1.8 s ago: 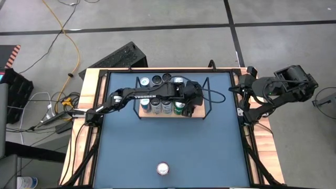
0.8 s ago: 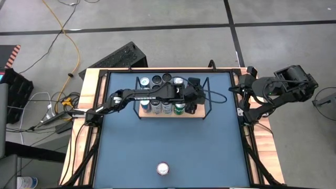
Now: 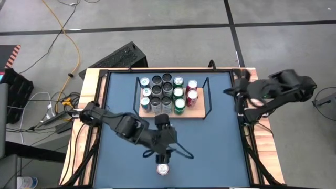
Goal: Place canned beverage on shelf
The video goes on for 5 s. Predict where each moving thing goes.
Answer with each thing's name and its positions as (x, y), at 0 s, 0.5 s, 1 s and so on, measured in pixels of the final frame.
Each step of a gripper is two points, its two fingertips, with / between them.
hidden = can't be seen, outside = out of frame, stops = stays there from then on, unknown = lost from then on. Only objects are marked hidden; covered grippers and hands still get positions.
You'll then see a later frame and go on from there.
robot's left gripper: (177, 131)/(177, 148) (171, 141)/(173, 158) (163, 146)/(165, 163) (159, 142)/(161, 159) (160, 141)/(162, 158) (161, 140)/(164, 157) (161, 146)/(163, 163) (164, 161)/(168, 176) stops
robot's right gripper: (222, 92)/(222, 92) (200, 102)/(200, 94) (191, 103)/(188, 95) (190, 100)/(188, 92) (191, 99)/(190, 92) (190, 98)/(189, 90) (193, 92)/(193, 83) (212, 82)/(213, 72) (212, 85)/(213, 76) stops

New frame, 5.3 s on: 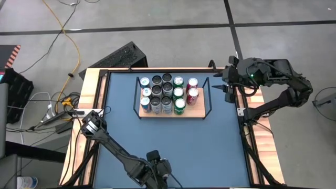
dark red soda can: hidden hidden (190, 122) (196, 109) (195, 110) (194, 107) stops
robot's left gripper: (164, 164)/(168, 177) (173, 153)/(174, 165) (191, 115)/(191, 127) (196, 102)/(196, 112) (196, 102)/(197, 112) (194, 100)/(196, 110) (194, 100)/(196, 110) (194, 103)/(196, 112) (193, 102)/(196, 113) (193, 96)/(196, 108) (191, 89)/(194, 102)
robot's right gripper: (212, 86)/(213, 76) (216, 85)/(218, 76) (224, 84)/(226, 75) (225, 81)/(228, 72) stops

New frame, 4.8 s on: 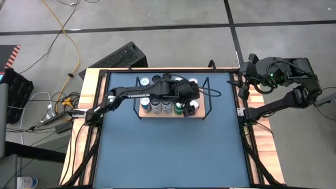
robot's left gripper: (192, 93)/(195, 106) (188, 84)/(192, 98) (156, 78)/(158, 95) (147, 88)/(149, 106) (140, 102)/(137, 115) (117, 92)/(110, 103) (110, 89)/(104, 99) (125, 104)/(120, 114) (128, 113)/(122, 125) (128, 113)/(122, 125) (129, 112)/(125, 124)
robot's right gripper: (227, 81)/(229, 72) (225, 85)/(227, 76) (236, 91)/(235, 81) (245, 87)/(244, 79) (241, 91)/(240, 84) (259, 79)/(258, 73) (261, 81)/(262, 76) (242, 93)/(242, 86) (226, 107)/(224, 101) (215, 118)/(212, 112) (212, 116)/(211, 110)

